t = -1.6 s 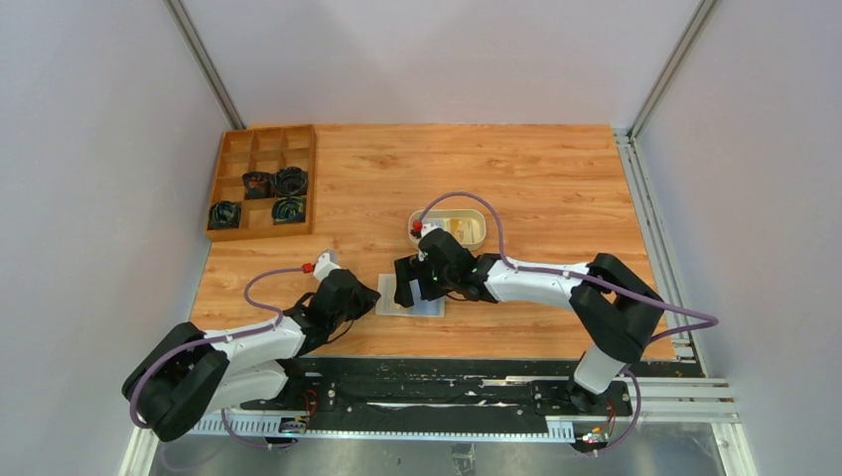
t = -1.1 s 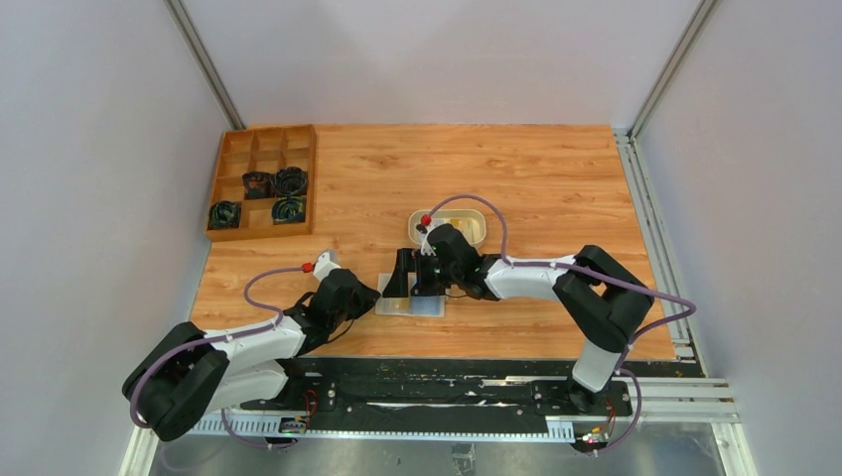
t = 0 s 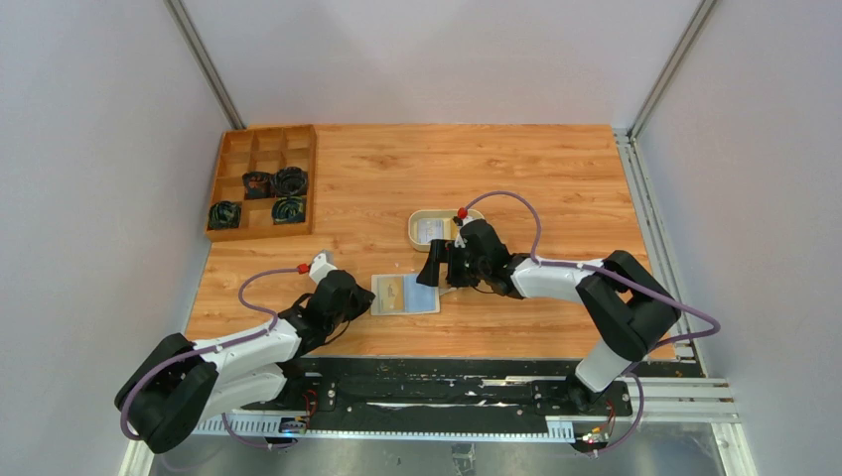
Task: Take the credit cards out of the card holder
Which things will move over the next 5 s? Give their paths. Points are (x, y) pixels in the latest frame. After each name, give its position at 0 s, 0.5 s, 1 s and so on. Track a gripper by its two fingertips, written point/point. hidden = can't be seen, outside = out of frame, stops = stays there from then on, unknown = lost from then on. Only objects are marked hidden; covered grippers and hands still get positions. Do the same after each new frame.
first gold card: (391, 295) (391, 294) (391, 293) (389, 293) (389, 293) (392, 292) (400, 292) (403, 291) (409, 290) (415, 289) (435, 261)
robot's right gripper: (417, 280)/(444, 280) (404, 275)/(429, 267) (384, 296)/(404, 293) (380, 297)/(398, 298) (380, 291)/(393, 294) (369, 292)/(385, 297) (381, 293)/(399, 297) (390, 294)/(407, 296) (408, 297)/(412, 297) (418, 296)/(418, 296) (445, 271)/(445, 271)

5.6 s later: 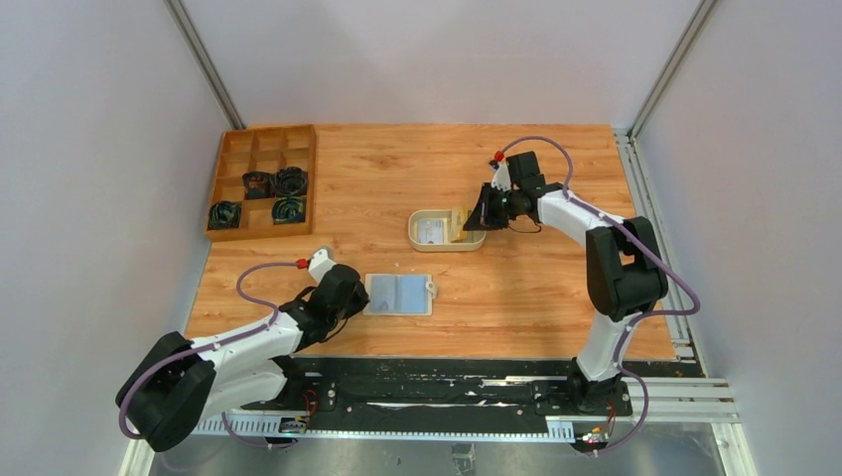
robot's right gripper: (465, 227)/(465, 227) (470, 237)/(470, 237) (473, 235)/(481, 236) (428, 236)/(452, 228) (384, 283)/(409, 272) (373, 285)/(400, 274) (377, 290)/(404, 278) (392, 291)/(419, 275) (381, 287)/(409, 264) (376, 270)/(405, 255) (376, 286)/(397, 284)

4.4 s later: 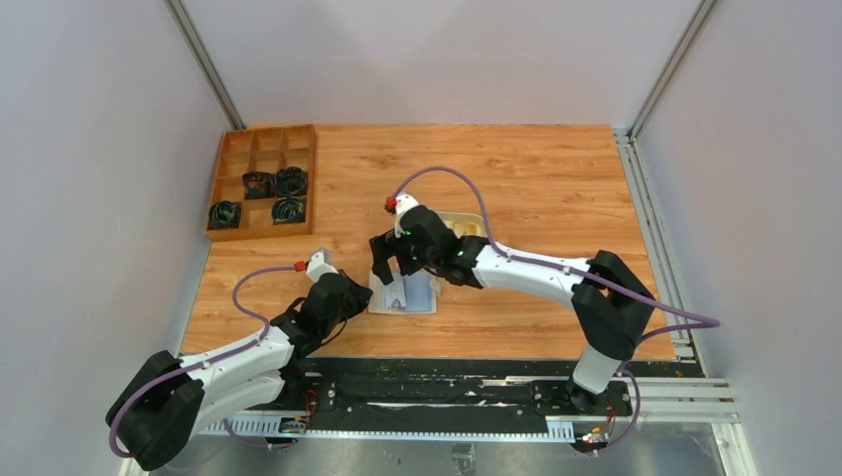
silver card: (395, 292) (393, 293) (391, 295) (389, 296) (388, 295) (387, 292) (392, 293) (406, 289) (435, 251) (440, 214) (435, 225)
robot's left gripper: (371, 290)/(371, 290) (370, 290)/(370, 290) (365, 295)/(365, 295) (365, 295)/(365, 295) (365, 295)/(365, 295) (365, 295)/(365, 295) (365, 295)/(365, 295) (362, 296)/(362, 296) (357, 298)/(357, 298) stops
robot's right gripper: (374, 269)/(404, 252) (377, 286)/(399, 283) (381, 293)/(402, 293) (380, 295)/(401, 296) (375, 295)/(395, 300) (377, 293)/(387, 296) (383, 298)/(383, 298) (403, 302)/(403, 302) (448, 243)/(448, 243) (445, 225)/(445, 225) (436, 231)/(436, 231)

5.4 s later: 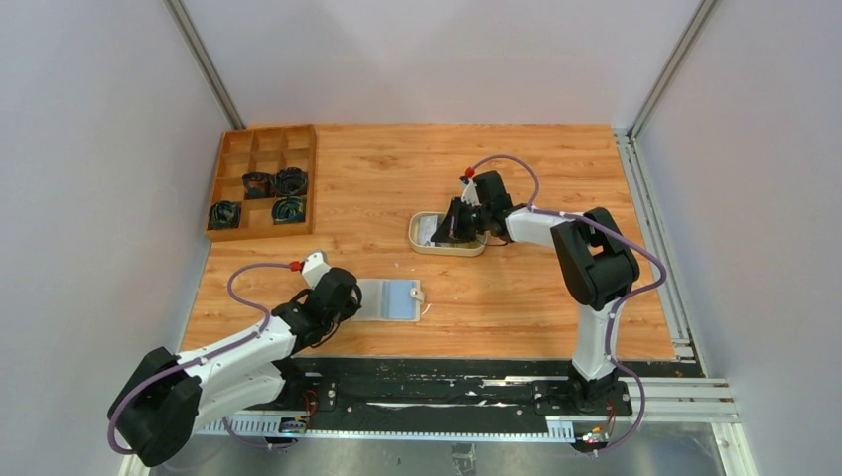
card holder: (388, 300) (388, 299) (388, 294) (388, 280) (378, 274) (376, 250) (382, 229) (389, 211) (388, 203) stops
robot's left gripper: (354, 299)/(354, 299) (354, 298)/(354, 298) (356, 289)/(356, 289) (371, 259)/(371, 259) (362, 262)/(362, 262) (362, 231)/(362, 231) (366, 213)/(366, 213) (378, 190)/(378, 190) (379, 181)/(379, 181) stops
robot's right gripper: (431, 239)/(431, 239) (428, 235)/(432, 236) (424, 208)/(446, 209) (409, 234)/(433, 226) (405, 259)/(429, 252) (402, 253)/(424, 243) (394, 227)/(406, 219) (387, 219)/(387, 216) (386, 206)/(383, 202) stops

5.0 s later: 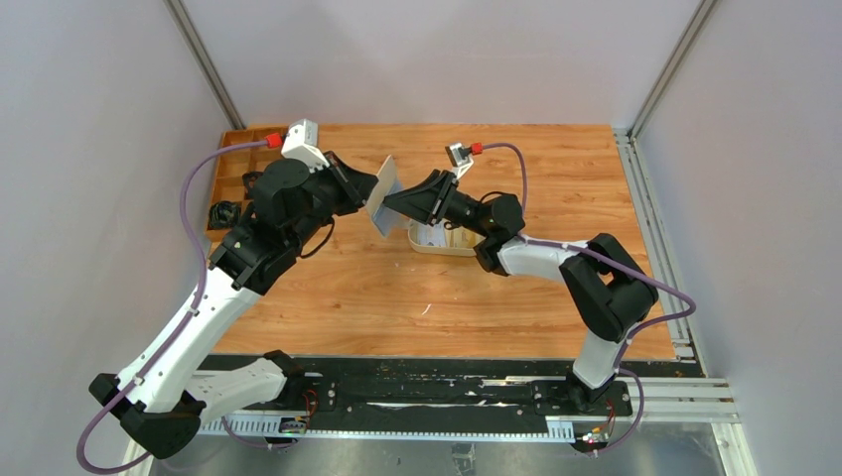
card holder: (385, 197) (384, 198) (385, 209) (380, 209) (375, 207) (374, 206) (370, 203) (368, 202) stops
robot's left gripper: (376, 176)/(376, 176) (376, 178)/(376, 178) (377, 182)/(377, 182) (372, 184)/(372, 184) (369, 182)/(369, 182) (369, 182)/(369, 182) (367, 181)/(367, 181) (365, 180)/(365, 180) (364, 179)/(364, 179) (361, 178)/(362, 178) (354, 188)/(376, 180)
robot's right gripper: (387, 201)/(384, 199) (385, 201)/(382, 199) (382, 198)/(382, 198) (385, 202)/(382, 200) (385, 200)/(381, 200) (383, 198)/(380, 201) (376, 194)/(372, 197) (374, 188)/(369, 192) (372, 186)/(366, 190) stops

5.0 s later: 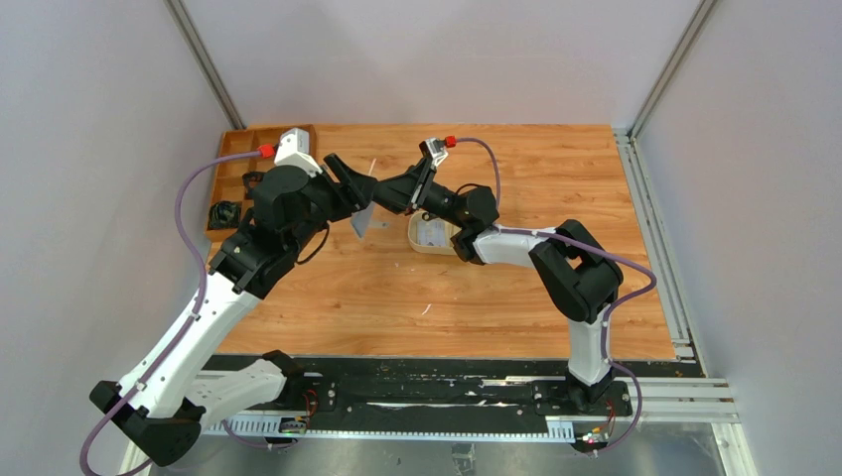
card holder: (363, 201) (364, 199) (364, 201) (361, 205) (359, 204) (359, 204) (358, 206) (358, 206) (357, 210) (357, 219) (341, 221)
second gold card: hidden hidden hidden hidden hidden hidden hidden hidden hidden (354, 218) (380, 228)
robot's left gripper: (355, 187)/(375, 179) (365, 182)/(366, 182) (356, 184)/(357, 184) (347, 179)/(348, 178) (345, 173)/(345, 173) (342, 173)/(343, 173) (340, 177)/(340, 177) (339, 177)/(340, 177) (339, 186)/(339, 186) (340, 192)/(340, 192) (322, 188)/(322, 188)
robot's right gripper: (367, 188)/(361, 191) (365, 189)/(360, 193) (366, 190)/(360, 194) (360, 196)/(354, 199) (356, 202)/(352, 203) (354, 202)/(352, 203) (354, 200)/(353, 201) (354, 199)/(354, 199) (356, 207)/(356, 207) (360, 214)/(360, 214) (388, 232)/(388, 232)

